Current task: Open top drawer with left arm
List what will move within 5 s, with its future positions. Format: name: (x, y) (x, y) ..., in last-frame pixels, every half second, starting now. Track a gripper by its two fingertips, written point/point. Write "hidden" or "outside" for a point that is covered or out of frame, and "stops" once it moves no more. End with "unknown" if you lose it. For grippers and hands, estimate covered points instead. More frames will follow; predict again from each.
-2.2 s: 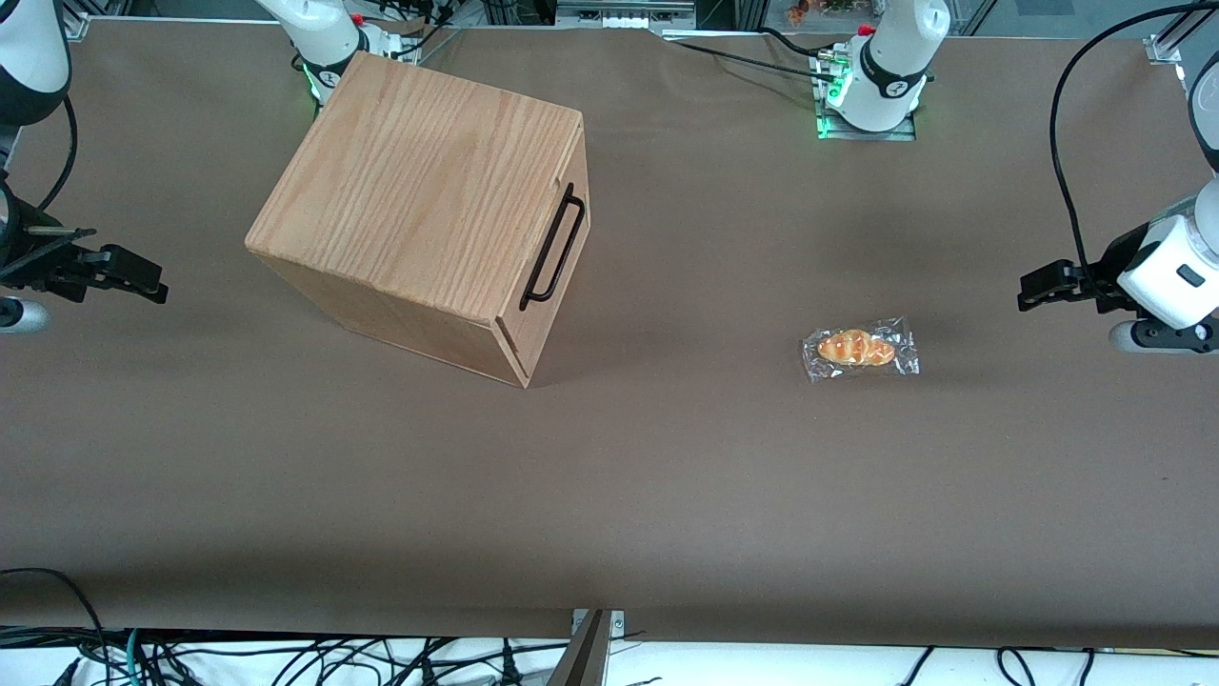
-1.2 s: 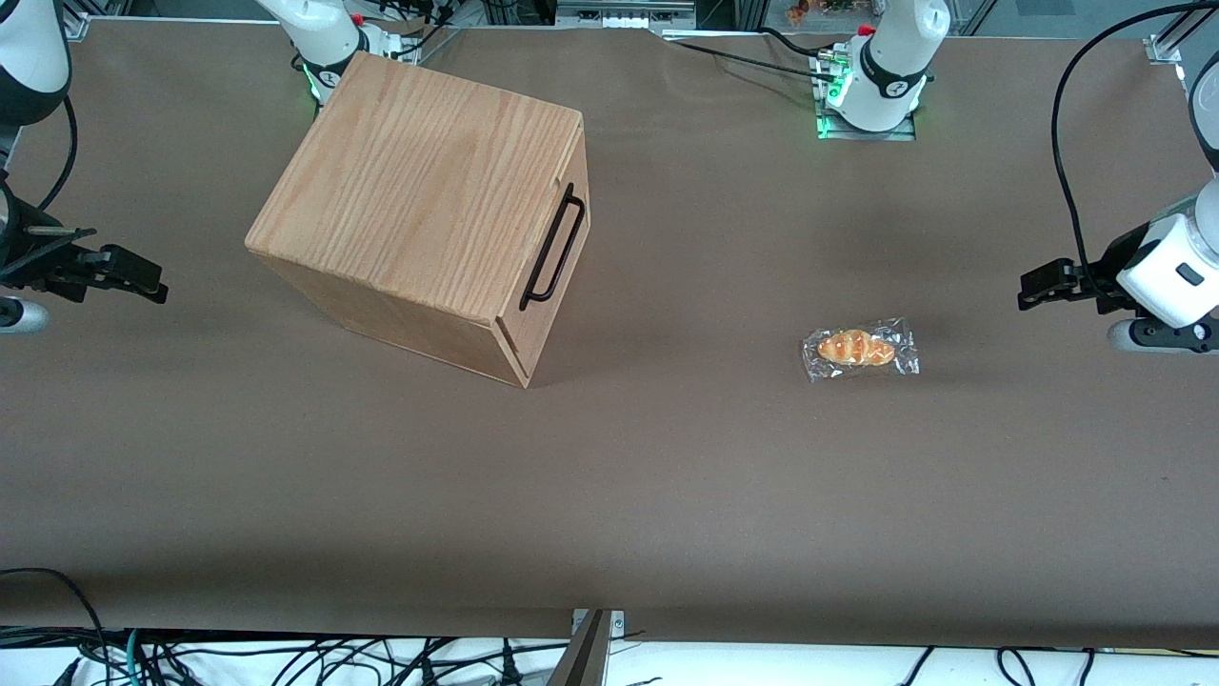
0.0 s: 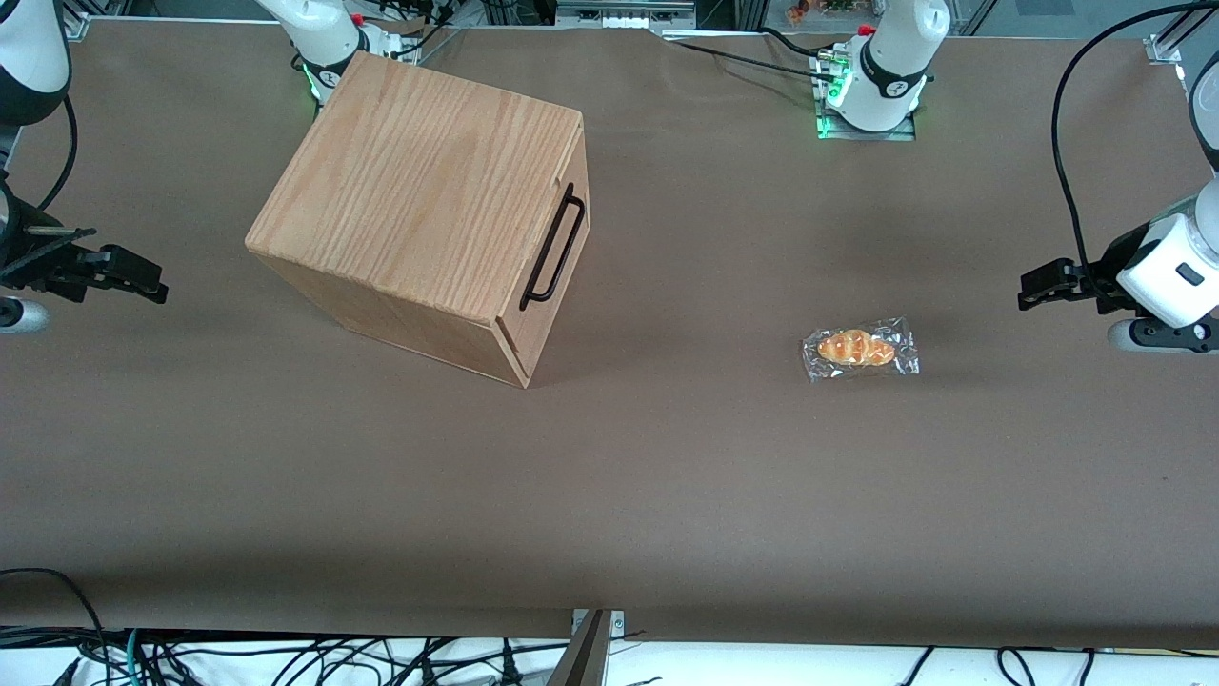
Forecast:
gripper: (1024, 302)/(1097, 305) (969, 293)/(1042, 303) (888, 273)/(960, 281) (816, 247)/(886, 254) (731, 215)/(801, 217) (669, 216)/(736, 213) (649, 219)/(715, 214) (625, 225)/(690, 220) (597, 243)/(659, 239) (588, 254)/(649, 251) (572, 251)/(632, 255)

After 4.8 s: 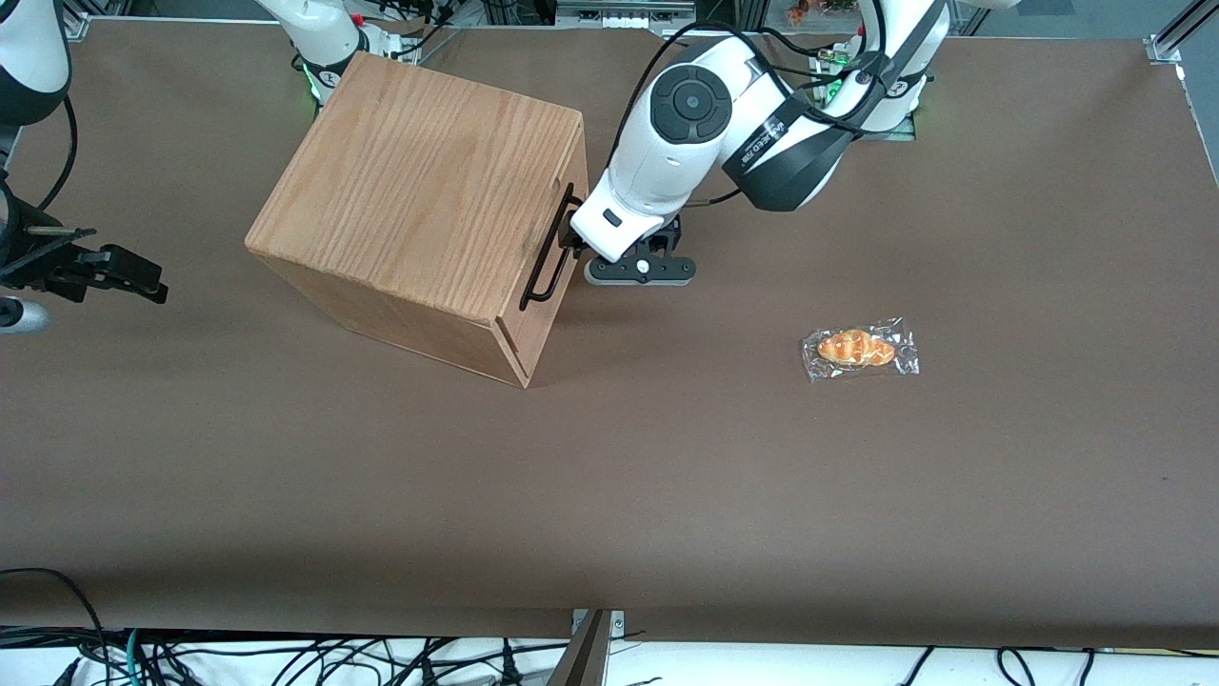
wooden top drawer with black handle: (470, 229) (470, 229) (470, 229) (470, 229) (471, 229) (477, 231) (493, 236) (511, 241) stops
gripper: (577, 252)/(638, 253) (569, 253)/(629, 259) (560, 247)/(619, 255) (558, 247)/(616, 255) (562, 251)/(619, 260) (565, 255)/(623, 264) (583, 267)/(641, 275) (602, 269)/(660, 277) (615, 271)/(674, 279) (613, 268)/(672, 277) (608, 264)/(666, 273)

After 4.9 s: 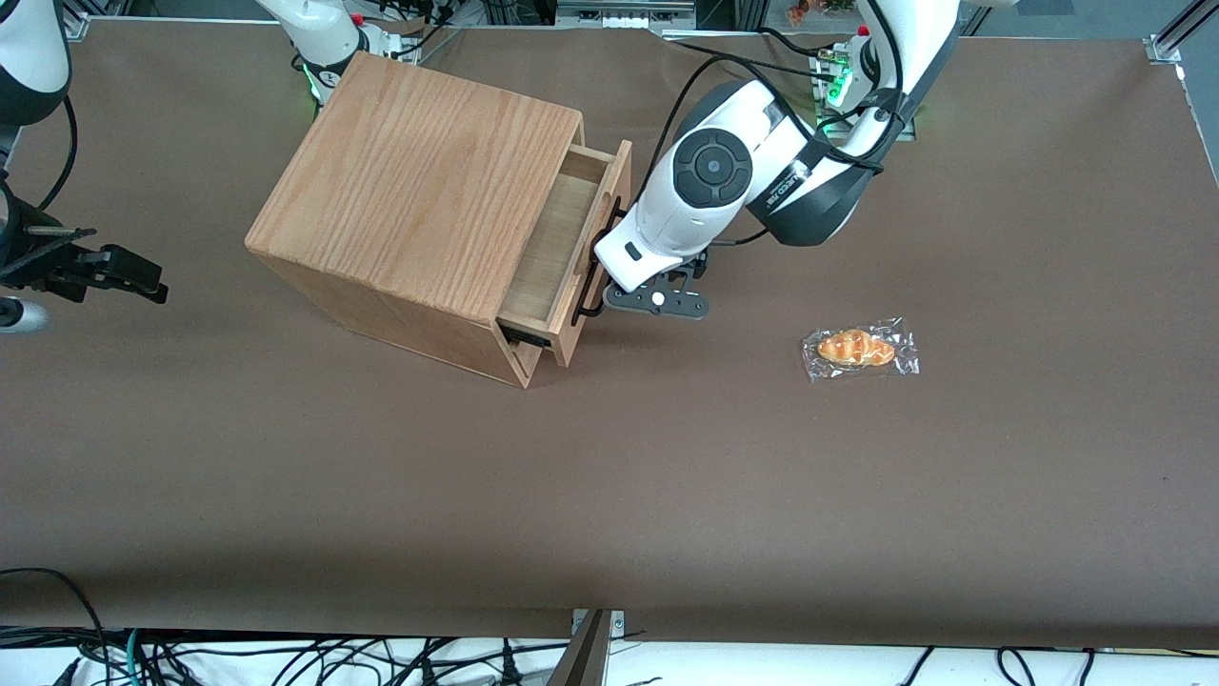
wooden top drawer with black handle: (520, 244) (520, 244) (526, 245) (537, 249) (547, 252) (546, 252) (543, 250) (547, 251) (550, 252) (563, 256) (573, 259)
gripper: (609, 264)/(668, 273) (606, 270)/(664, 279) (615, 276)/(673, 284) (631, 281)/(690, 290) (637, 279)/(695, 288) (637, 278)/(695, 287) (631, 275)/(689, 285) (637, 281)/(695, 290) (639, 281)/(696, 290) (656, 287)/(714, 297) (662, 288)/(720, 297)

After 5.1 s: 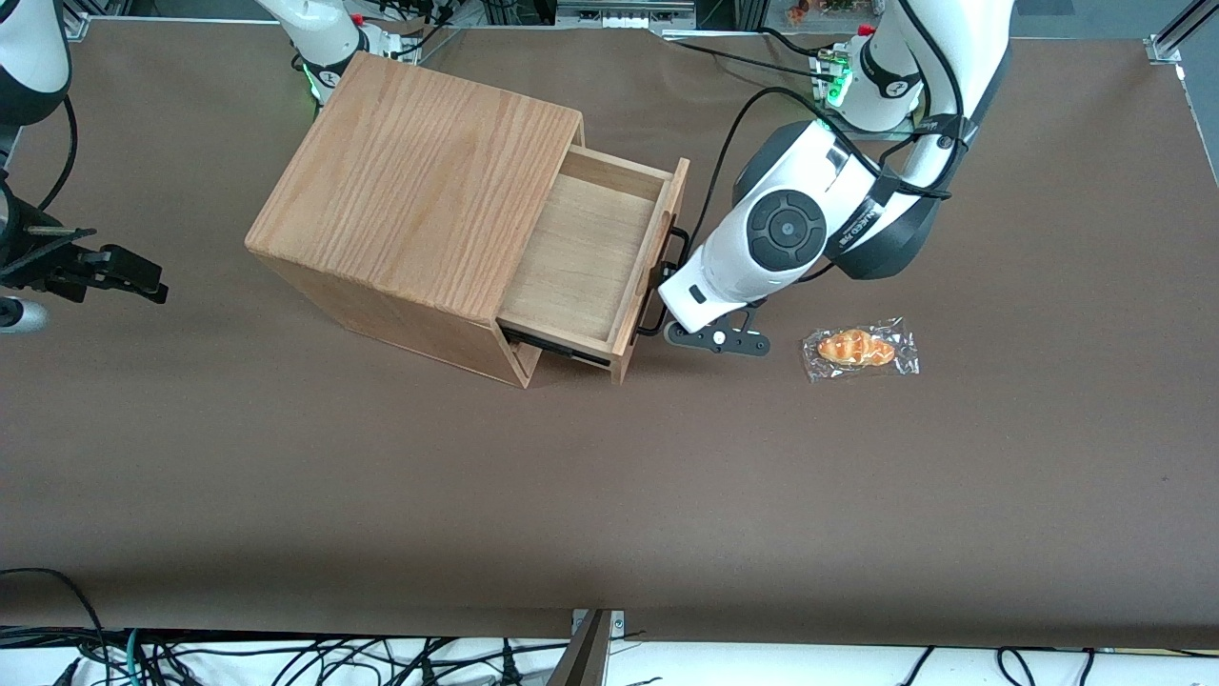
gripper: (667, 289)/(725, 299) (672, 289)/(731, 298) (687, 277)/(748, 286) (762, 300)/(828, 300) (887, 304)/(958, 303) (964, 300)/(1037, 304) (986, 297)/(1060, 307) (1004, 294)/(1079, 305) (1033, 310)/(1108, 320) stops

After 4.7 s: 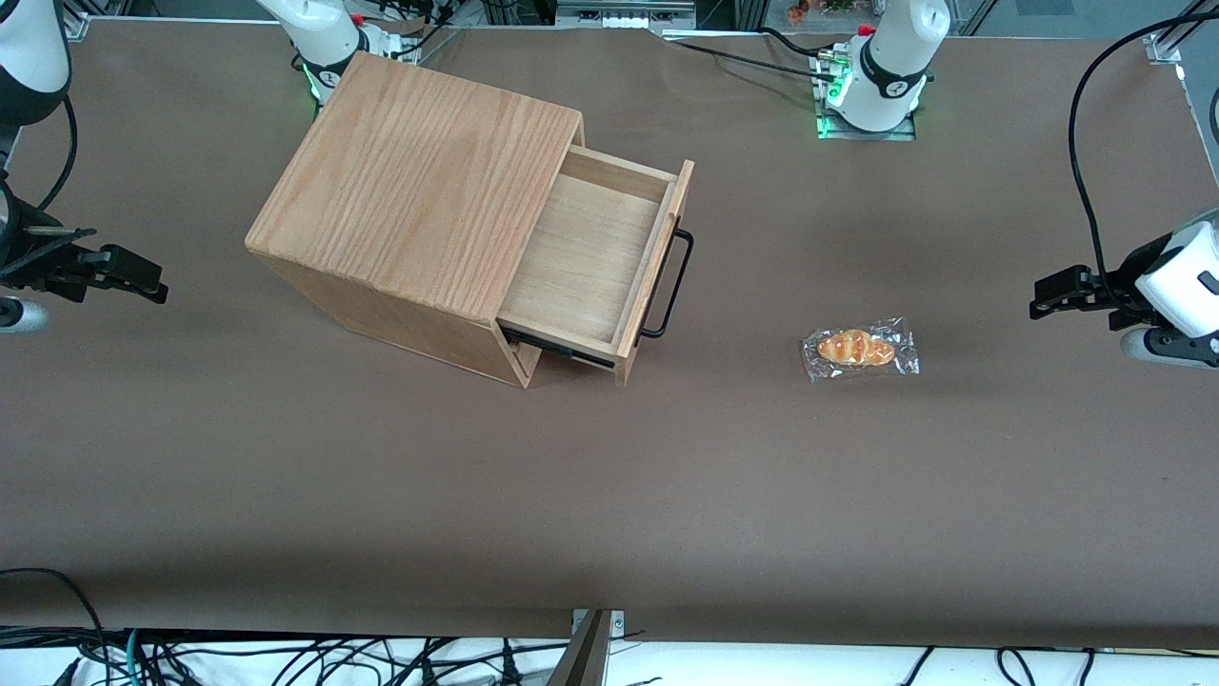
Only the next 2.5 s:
gripper: (1035, 312)/(1110, 321) (1041, 311)/(1114, 319) (1039, 308)/(1112, 316) (1030, 296)/(1101, 305) (1019, 288)/(1090, 298) (1018, 288)/(1088, 298)

